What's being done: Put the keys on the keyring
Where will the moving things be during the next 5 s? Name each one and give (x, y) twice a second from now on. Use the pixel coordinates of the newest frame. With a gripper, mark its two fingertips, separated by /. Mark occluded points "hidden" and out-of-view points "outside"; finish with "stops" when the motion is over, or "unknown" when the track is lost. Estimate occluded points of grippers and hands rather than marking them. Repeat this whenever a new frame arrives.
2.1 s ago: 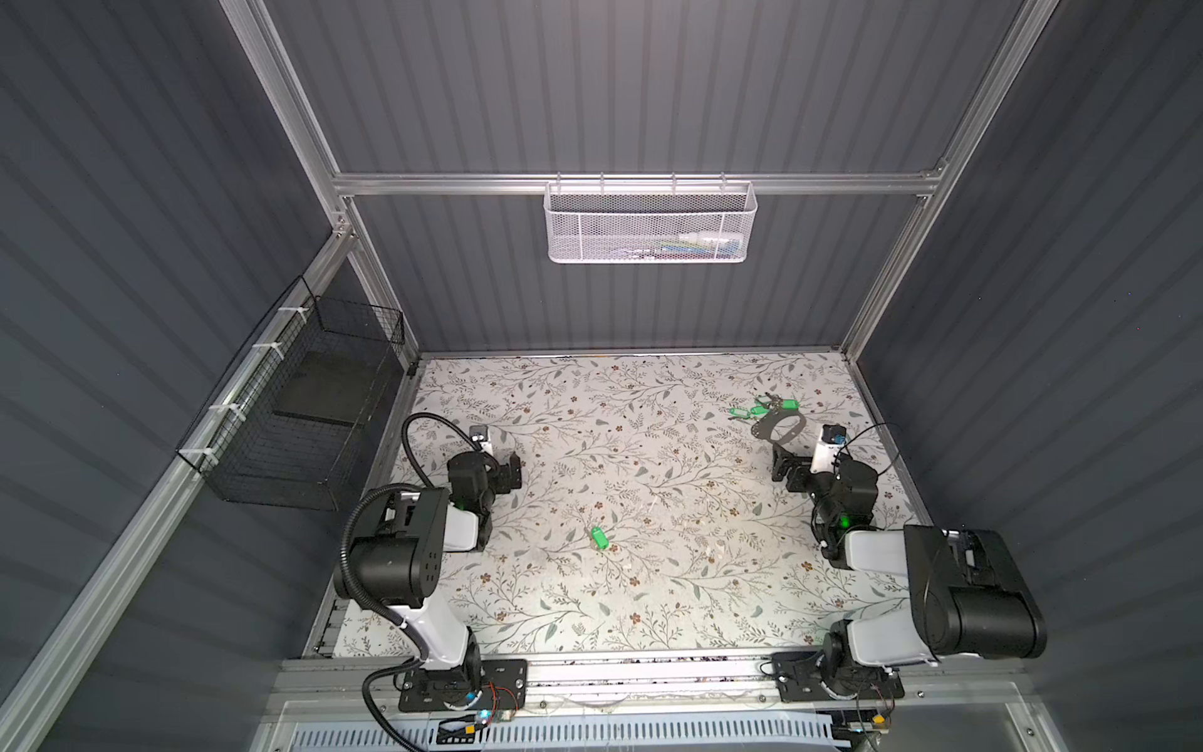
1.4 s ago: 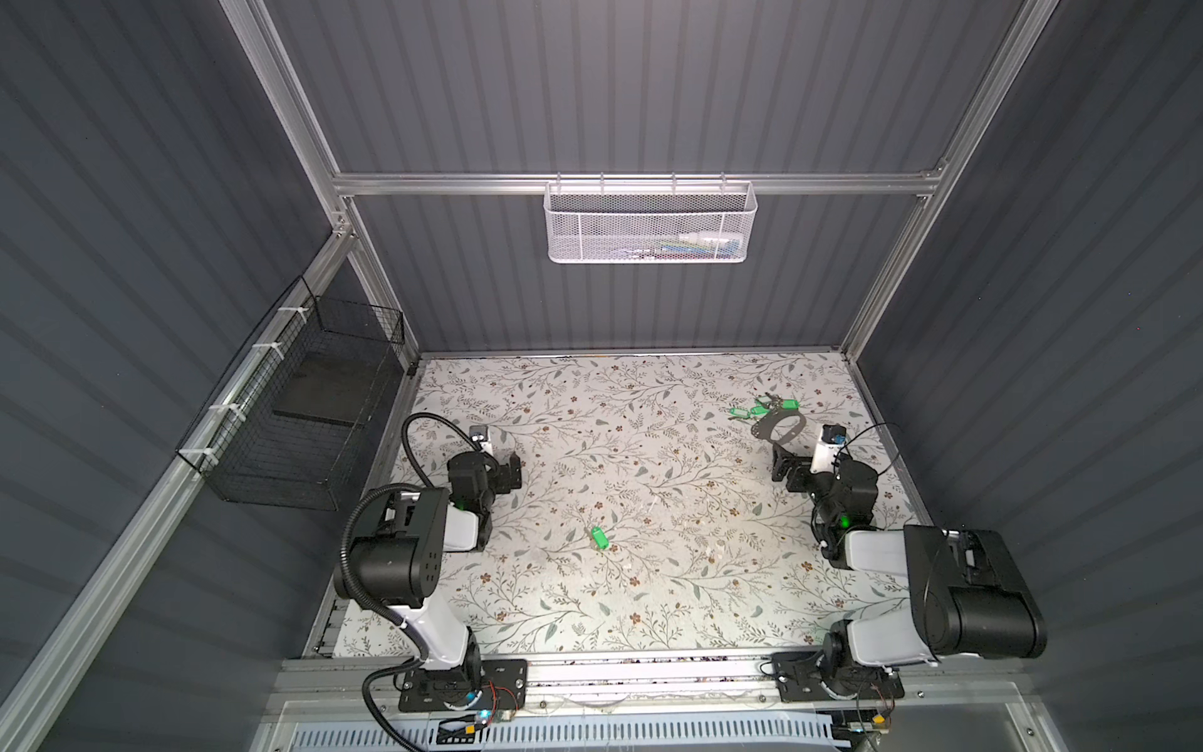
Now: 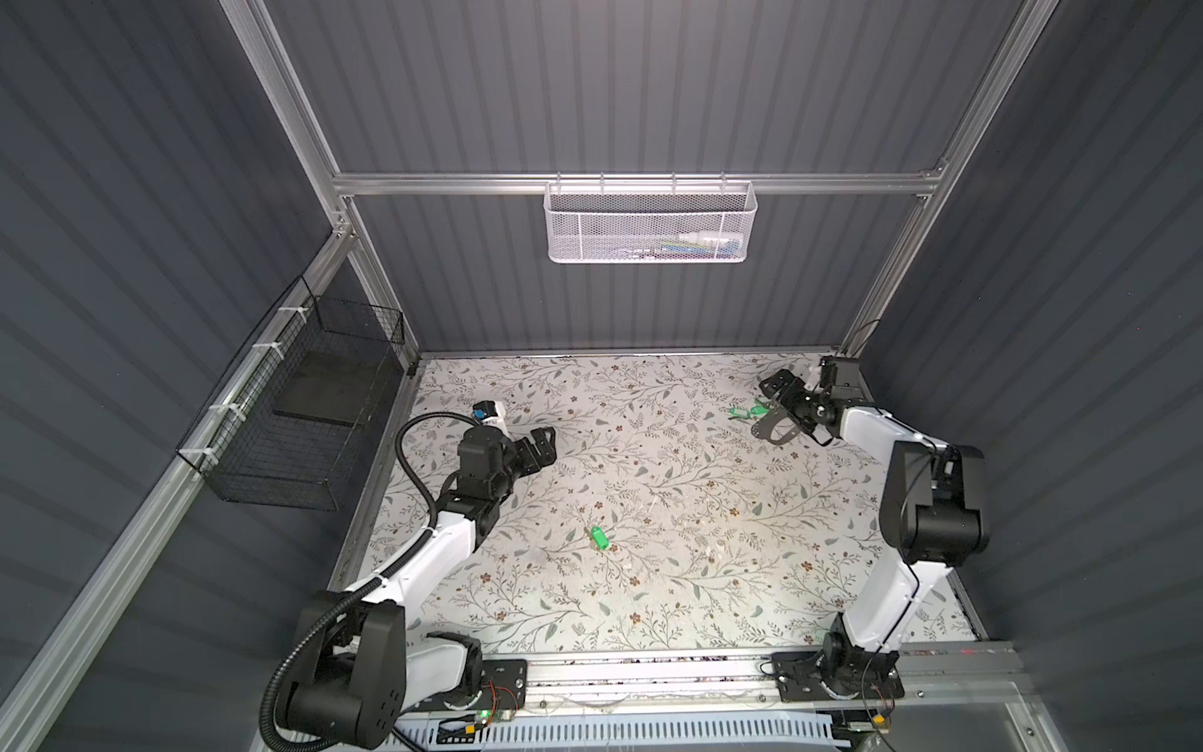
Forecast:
large metal keyring with green-tagged keys: (774, 419) (774, 419) (774, 419) (774, 420) (774, 422) (766, 428) (742, 453) (728, 481) (730, 482) (727, 478) (724, 474)
robot's left gripper: (513, 444)/(551, 431) (517, 451)/(555, 438) (518, 452)/(555, 439) (517, 453)/(555, 440) (516, 450)/(554, 437) (515, 450)/(553, 437) (514, 453)/(551, 441) (539, 470)/(575, 463) (571, 473)/(608, 473) (573, 469)/(610, 469) (573, 454)/(612, 456)
robot's right gripper: (764, 384)/(790, 408) (753, 413)/(764, 424) (755, 421)/(763, 429) (752, 416)/(761, 424) (752, 421)/(761, 432) (750, 436)/(760, 447) (718, 475)/(730, 485) (725, 506)/(743, 516) (730, 522)/(737, 528) (736, 518)/(737, 519) (738, 483)/(739, 483)

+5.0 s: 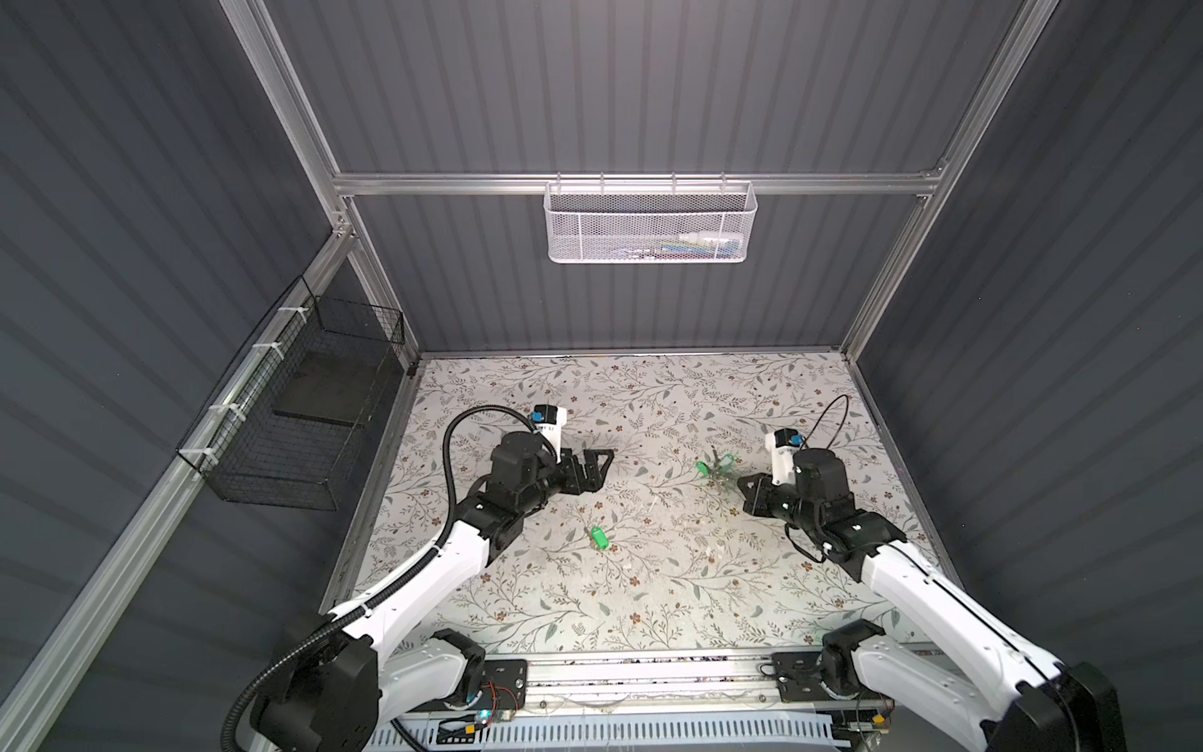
large metal keyring with green-tagged keys: (724, 474) (691, 464) (672, 446) (673, 447) (673, 456) (672, 469) (680, 480) stops
robot's left gripper: (574, 452)/(612, 454) (594, 411)/(630, 421) (631, 423)/(662, 437) (660, 443)/(681, 461) (669, 452)/(679, 464) (671, 450)/(683, 466) (678, 460)/(681, 465) (679, 463)/(679, 463) stops
robot's right gripper: (738, 480)/(739, 480) (716, 441)/(716, 441) (694, 432)/(694, 432) (699, 429)/(699, 429) (694, 441)/(695, 440) stops

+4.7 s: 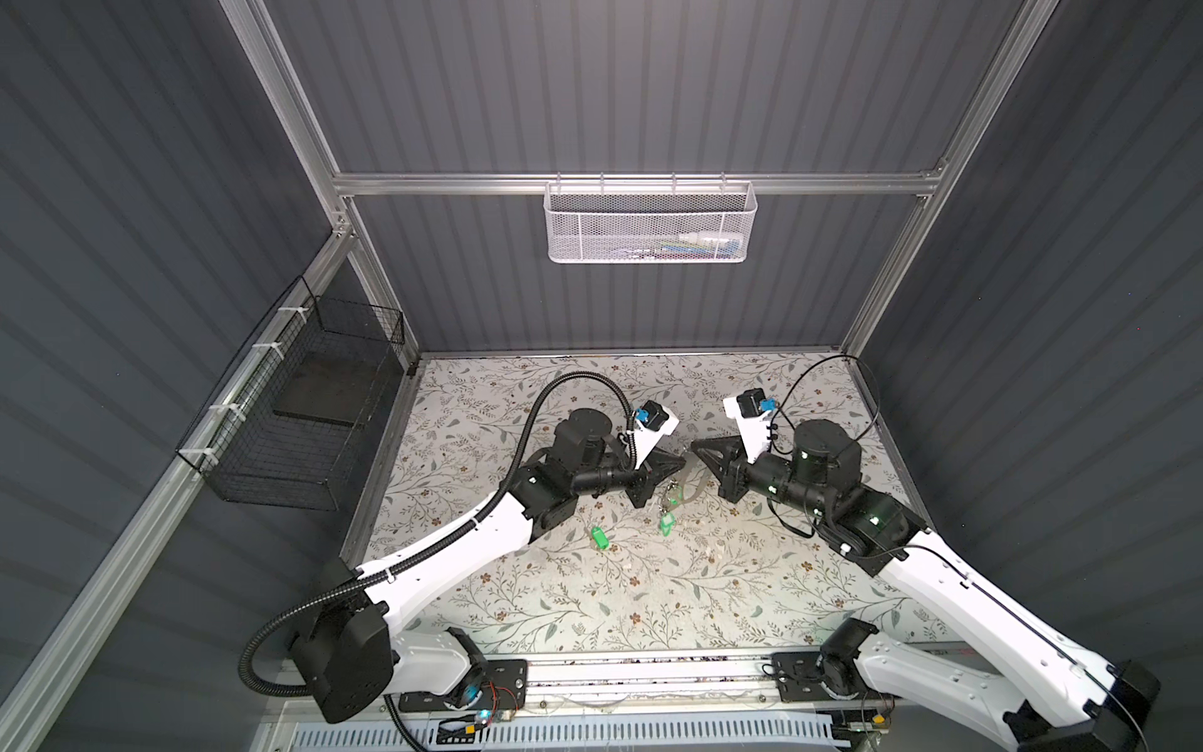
large metal keyring with green-tagged keys: (682, 485) (684, 485) (677, 461) (683, 468) (677, 470) (678, 474) (678, 485) (672, 488) (669, 501) (671, 510) (671, 518)
robot's left gripper: (684, 464)/(685, 465) (686, 465)/(687, 466) (672, 443)/(678, 450) (666, 417)/(671, 421) (680, 426)/(682, 428) (683, 429)/(683, 429) (684, 439)/(684, 439) (677, 458)/(677, 459) (675, 469)/(676, 470) stops
robot's right gripper: (693, 443)/(694, 443) (690, 442)/(691, 442) (689, 439)/(689, 439) (693, 429)/(693, 429) (689, 432)/(689, 432) (690, 432)/(690, 431) (709, 442)/(718, 432) (692, 461)/(695, 454) (679, 468)/(681, 462) (678, 475)/(680, 468) (678, 475)/(678, 474)

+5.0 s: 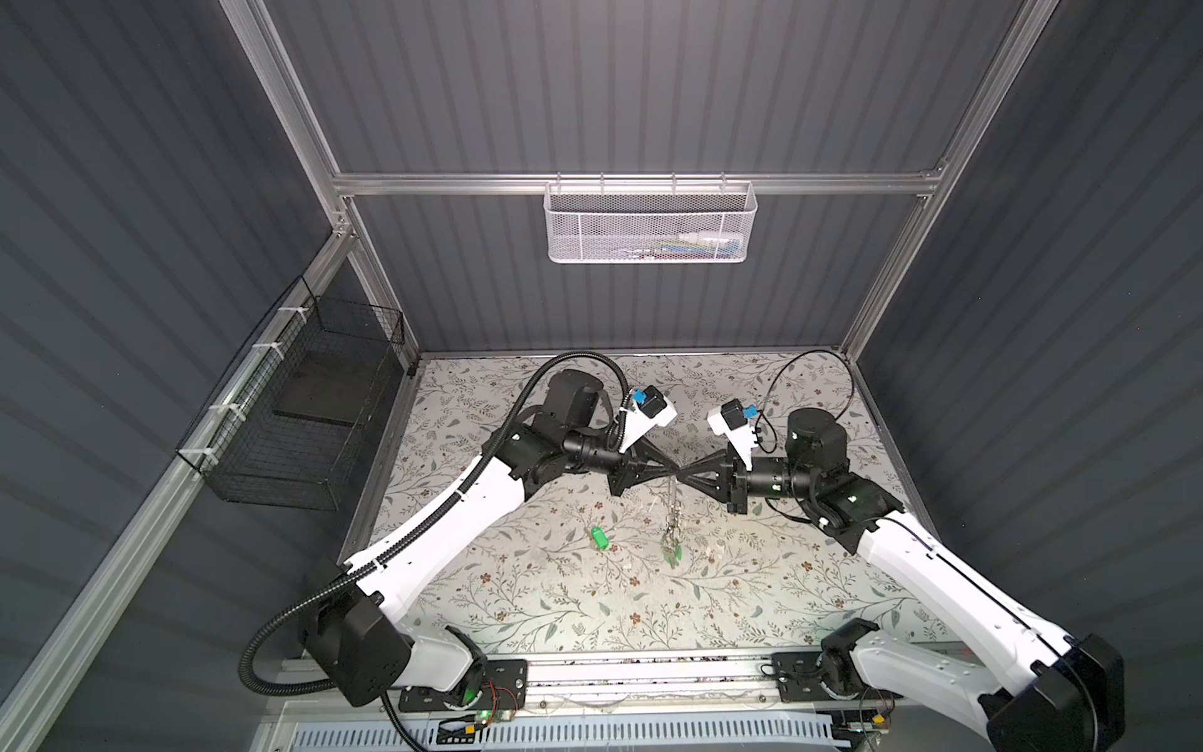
large metal keyring with green-tagged keys: (671, 519) (672, 507) (673, 495) (679, 491) (681, 487) (684, 487) (682, 493) (673, 502) (680, 514) (677, 512) (670, 517)
robot's left gripper: (677, 470)/(678, 471) (676, 449)/(682, 459) (677, 447)/(684, 453) (685, 447)/(689, 450) (686, 449)/(689, 451) (690, 449)/(690, 450) (689, 461)/(690, 461) (678, 466)/(679, 467) stops
robot's right gripper: (678, 475)/(678, 474) (682, 471)/(682, 471) (690, 459)/(690, 458) (691, 454)/(691, 454) (691, 454)/(691, 454) (693, 451)/(693, 451) (698, 461)/(705, 451) (699, 471)/(704, 463) (688, 476)/(690, 469) (684, 476)/(685, 472) (683, 477)/(683, 476)

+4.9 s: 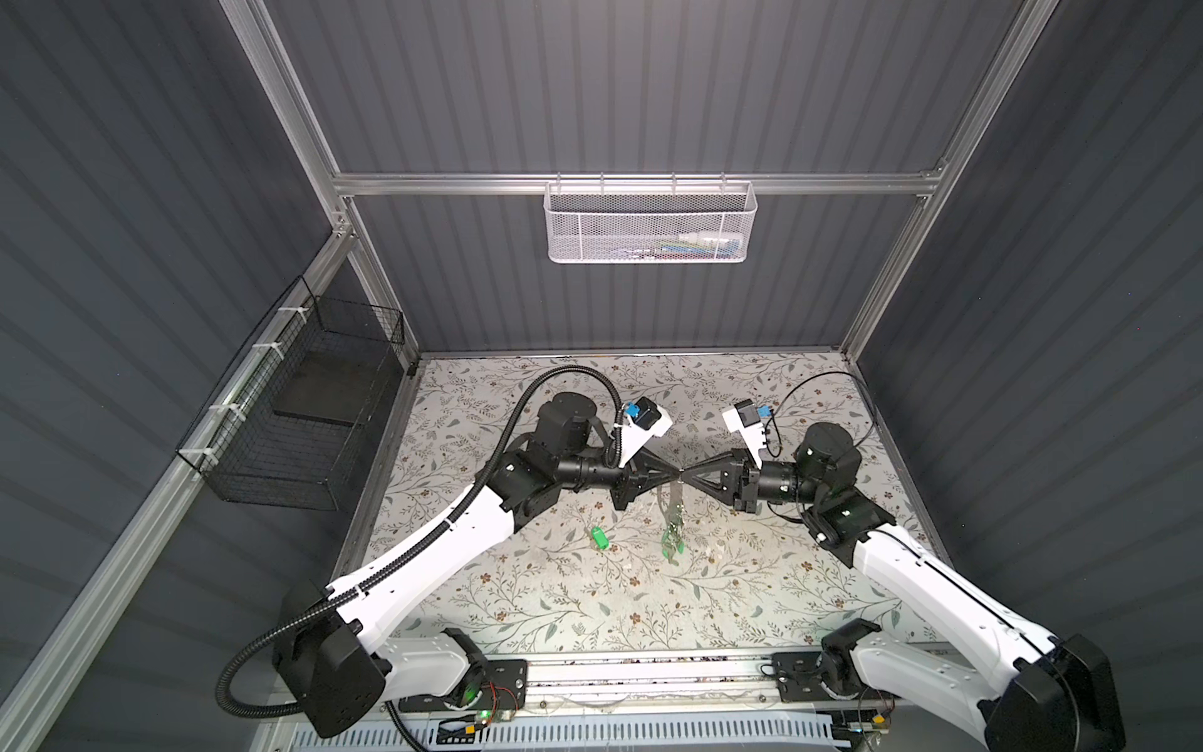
large metal keyring with green-tagged keys: (671, 517) (668, 517) (685, 502) (692, 502) (694, 516) (692, 521) stops
robot's left gripper: (678, 473)/(678, 474) (678, 472)/(678, 473) (651, 434)/(660, 444) (643, 437)/(655, 447) (596, 480)/(616, 484) (594, 525)/(608, 532) (603, 542)/(613, 553) (595, 547)/(603, 557) (599, 545)/(604, 552) (601, 545)/(601, 546) (629, 499)/(630, 500)
robot's right gripper: (683, 477)/(682, 474) (685, 477)/(685, 477) (694, 468)/(694, 468) (702, 464)/(702, 464) (704, 485)/(704, 485) stops

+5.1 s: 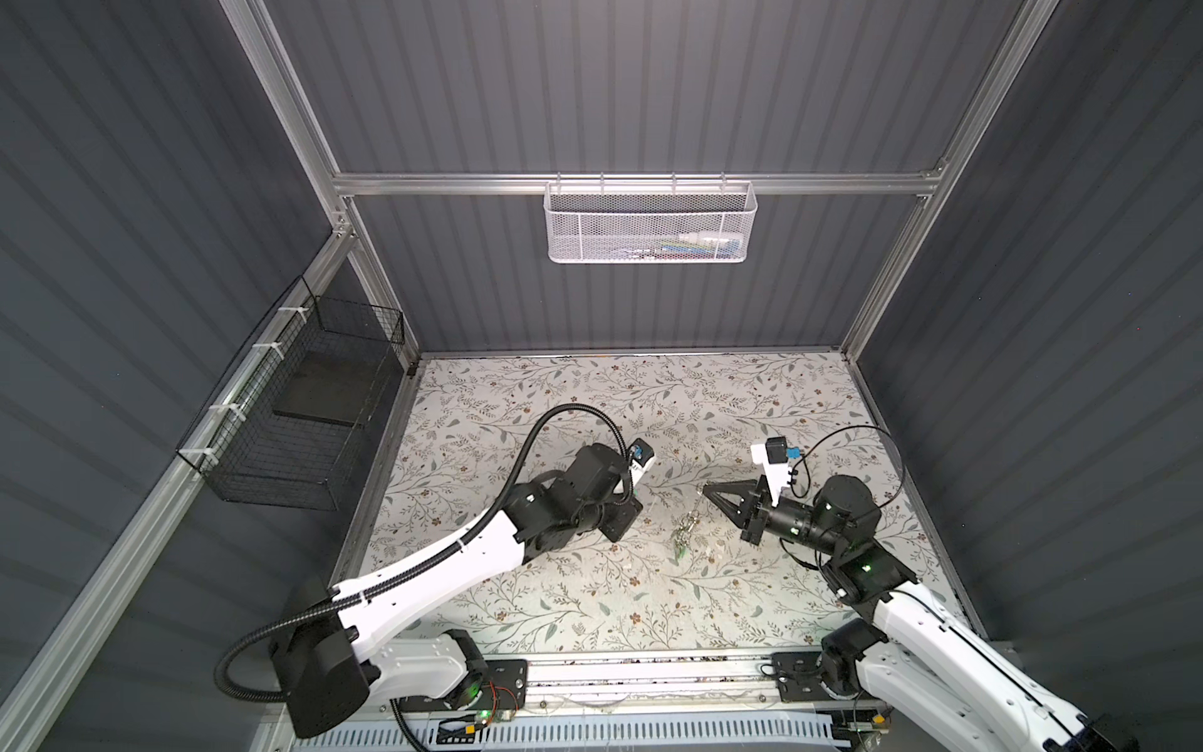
large metal keyring with green-tagged keys: (690, 525) (685, 525) (680, 526) (669, 530) (668, 530) (667, 530) (667, 530) (667, 530) (667, 532) (664, 532) (658, 517)
robot's left gripper: (632, 498)/(632, 498) (640, 500)/(640, 500) (652, 500)/(652, 501) (656, 490)/(656, 491) (666, 493)/(666, 493) (666, 493)/(666, 494) (667, 494)/(667, 495) (664, 489)/(665, 490) (657, 479)/(657, 479) stops
robot's right gripper: (704, 489)/(704, 488) (700, 486)/(700, 486) (694, 488)/(694, 488) (678, 496)/(678, 496) (679, 498)/(679, 498) (679, 497)/(679, 496) (678, 499)/(678, 498) (677, 497)/(677, 497) (675, 499)/(676, 499) (673, 498)/(673, 498) (669, 479)/(669, 479)

